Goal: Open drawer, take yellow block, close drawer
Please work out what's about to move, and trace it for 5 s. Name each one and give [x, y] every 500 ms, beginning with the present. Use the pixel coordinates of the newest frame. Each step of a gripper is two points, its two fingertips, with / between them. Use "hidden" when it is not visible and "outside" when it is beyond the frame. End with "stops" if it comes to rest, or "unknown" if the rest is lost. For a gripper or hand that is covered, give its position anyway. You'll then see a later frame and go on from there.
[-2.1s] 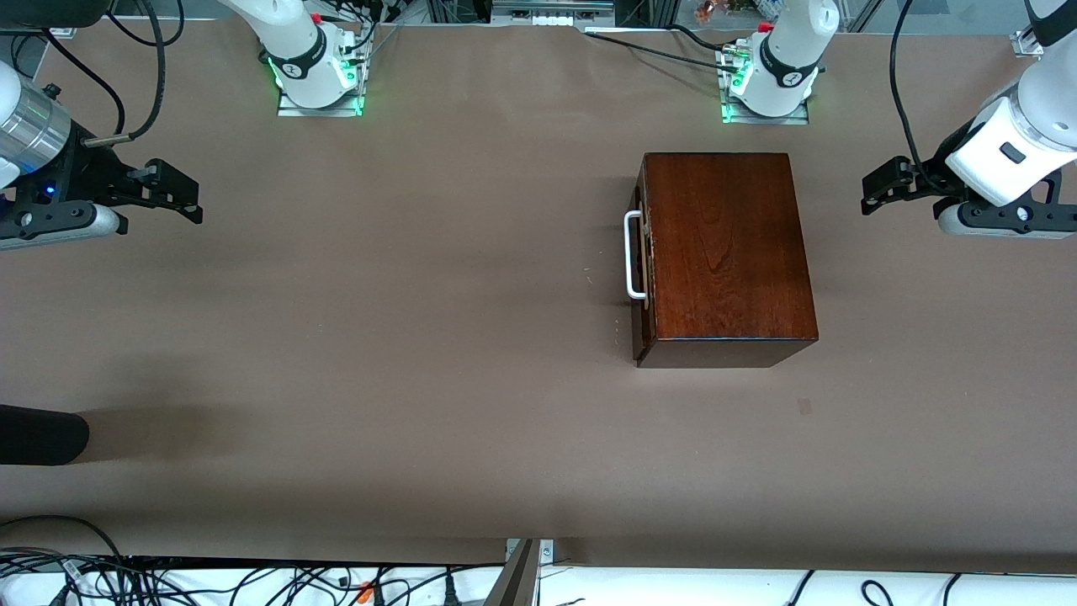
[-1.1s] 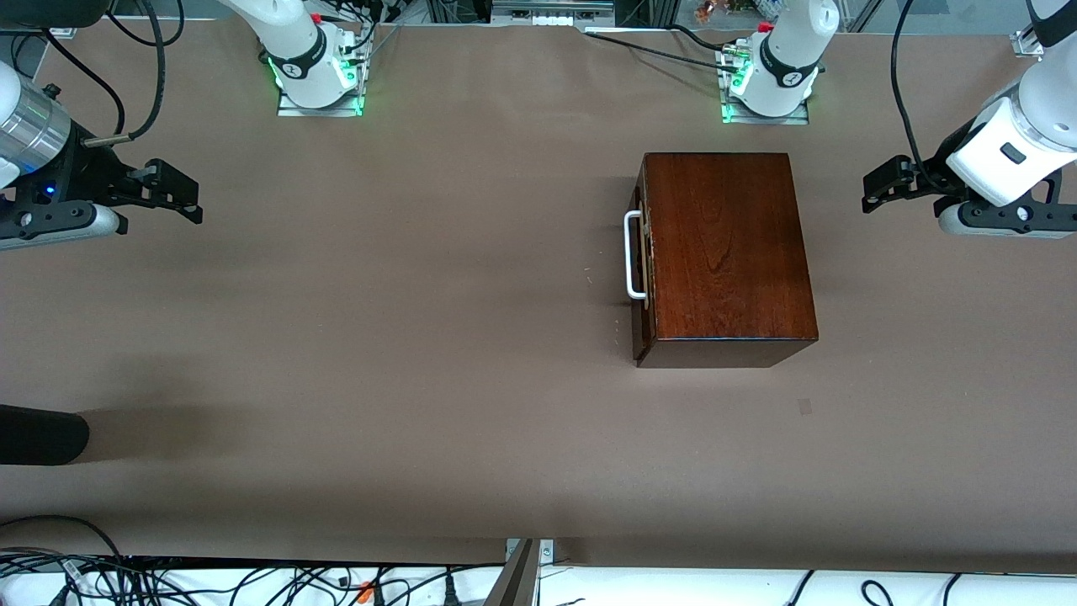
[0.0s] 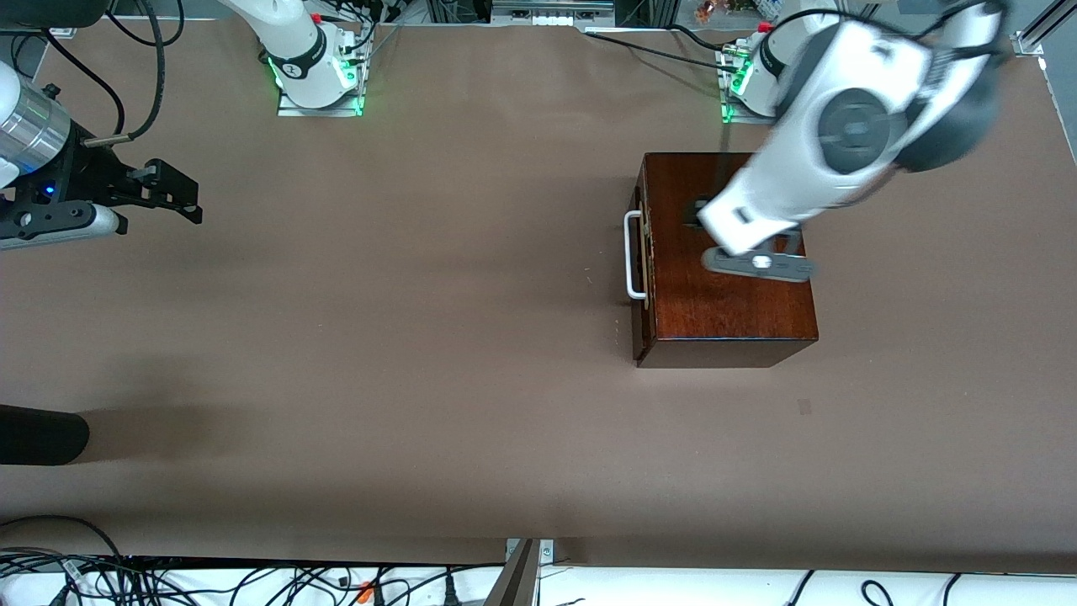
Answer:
wooden drawer with white handle: [710, 259] [710, 259] [710, 259] [710, 259] [710, 259] [710, 259] [699, 259] [686, 259] [674, 259] [663, 259] [654, 259]
yellow block: hidden hidden hidden hidden hidden hidden hidden [641, 239] [632, 239] [621, 239] [612, 239]
robot's left gripper: [690, 227]/[748, 234] [598, 227]/[651, 230] [575, 240]/[621, 241] [583, 256]/[628, 256] [588, 262]/[631, 261] [589, 264]/[632, 261] [580, 265]/[624, 259] [560, 263]/[605, 259] [545, 264]/[591, 259] [530, 263]/[575, 259] [526, 263]/[572, 258]

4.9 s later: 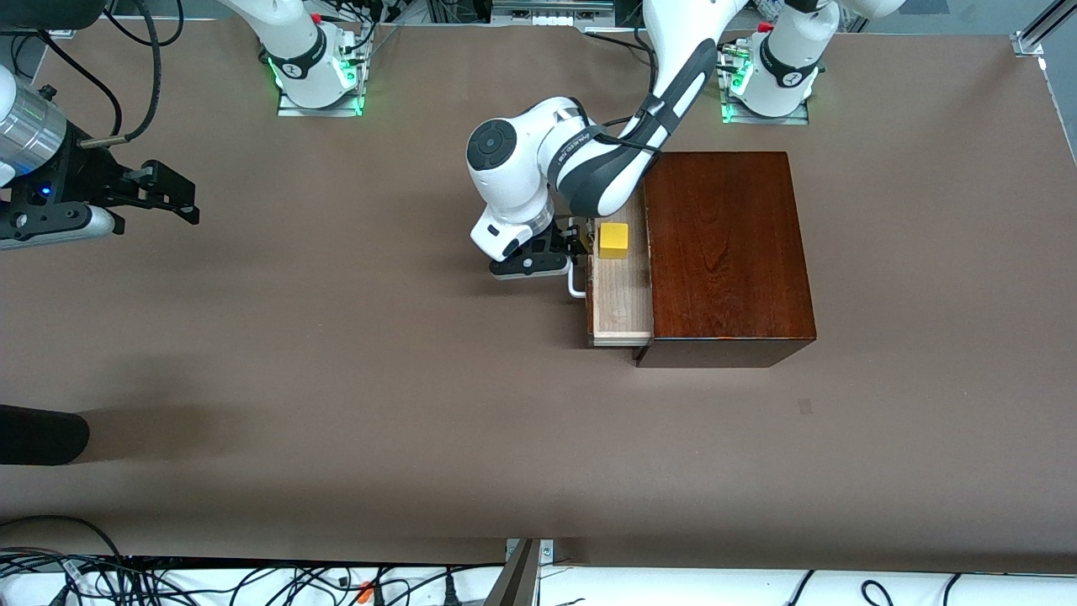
robot's left gripper: [526, 263]/[572, 258] [521, 262]/[567, 257] [518, 263]/[564, 258] [514, 264]/[560, 258] [499, 235]/[546, 233] [508, 219]/[557, 219] [592, 221]/[654, 223] [728, 219]/[799, 228] [811, 214]/[881, 225] [851, 210]/[920, 221] [853, 209]/[921, 221]
robot's right gripper: [125, 227]/[193, 218] [125, 227]/[193, 218] [126, 228]/[194, 219] [128, 228]/[195, 219] [131, 231]/[199, 221] [135, 234]/[202, 225] [177, 249]/[240, 238] [326, 224]/[380, 188] [521, 229]/[549, 182] [584, 261]/[595, 215] [593, 260]/[599, 216]

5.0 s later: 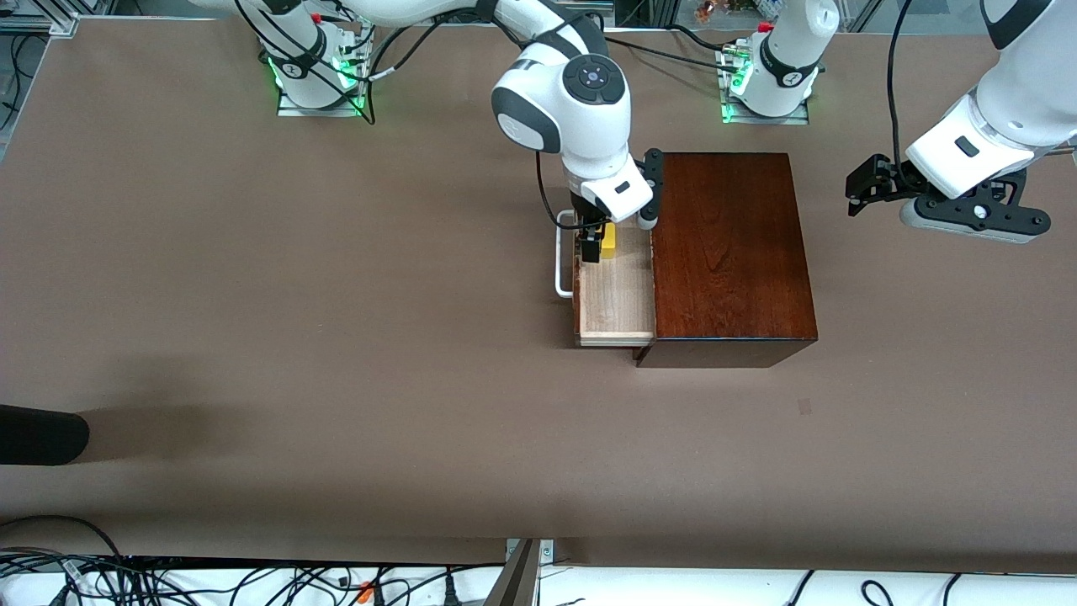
yellow block: [601, 239] [601, 239] [601, 241] [600, 242] [574, 241] [463, 264] [306, 295] [262, 298] [282, 298] [294, 301] [298, 301]
robot's left gripper: [853, 210]/[921, 221] [858, 202]/[927, 213] [860, 202]/[929, 213] [860, 202]/[929, 213] [860, 202]/[929, 213] [861, 202]/[930, 213] [861, 200]/[930, 211] [866, 203]/[918, 211] [886, 209]/[889, 210] [838, 204]/[839, 204] [725, 201]/[726, 201]
robot's right gripper: [593, 259]/[599, 216] [598, 260]/[602, 218] [598, 262]/[600, 223] [599, 258]/[601, 234] [584, 249]/[590, 222] [445, 271]/[466, 241] [277, 302]/[309, 278] [240, 300]/[268, 287] [268, 297]/[293, 292] [283, 302]/[308, 301] [257, 313]/[300, 311]

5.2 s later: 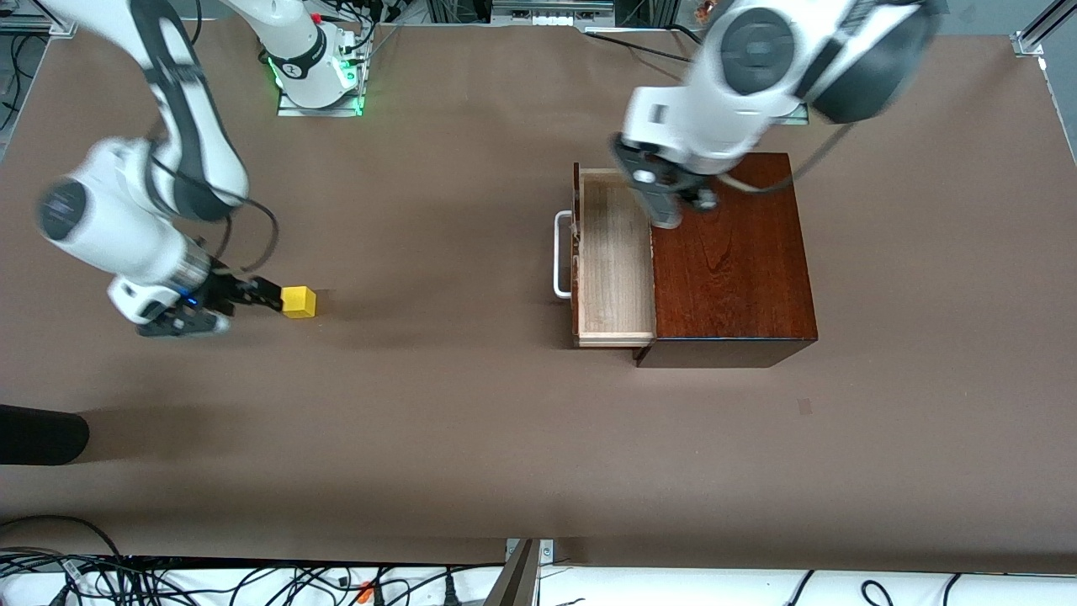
wooden drawer with white handle: [641, 259] [641, 259] [641, 259] [641, 259] [649, 259] [670, 259] [698, 259] [710, 259] stops
robot's left gripper: [672, 191]/[672, 192] [573, 236]/[573, 236] [532, 246]/[532, 247] [537, 254]/[537, 255] [556, 253]/[556, 254] [574, 255]/[574, 255] [606, 255]/[606, 255] [620, 256]/[620, 257] [602, 249]/[602, 249] [629, 202]/[640, 231] [777, 190]/[826, 234]
robot's right gripper: [232, 310]/[278, 306] [129, 240]/[187, 229] [98, 232]/[163, 221] stops

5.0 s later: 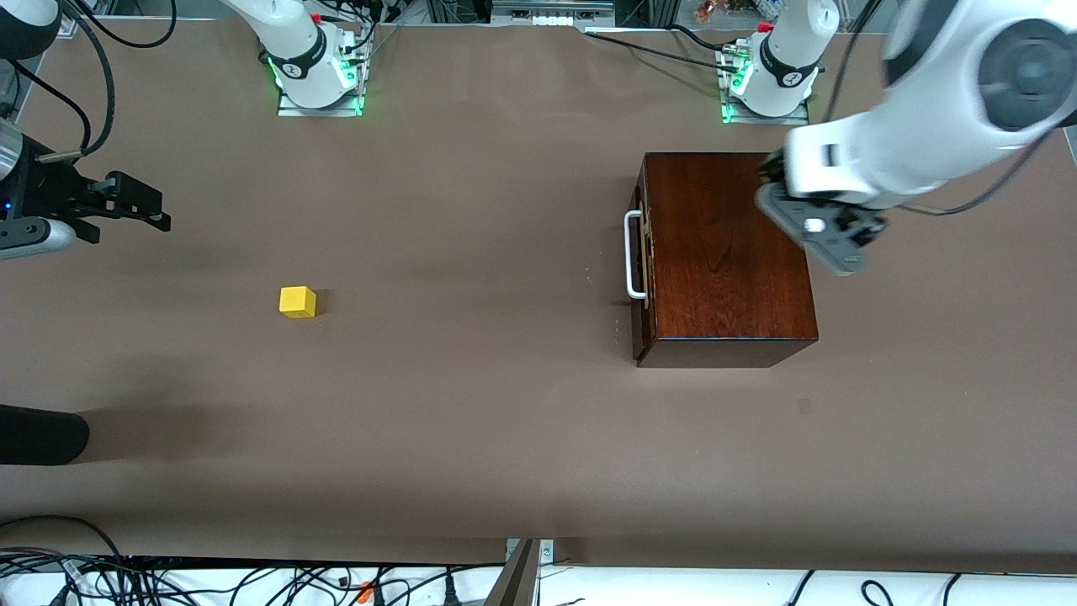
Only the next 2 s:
robot's left gripper: [769, 191]/[818, 236] [870, 197]/[937, 225] [920, 209]/[992, 213] [908, 206]/[978, 209] [908, 203]/[978, 207]

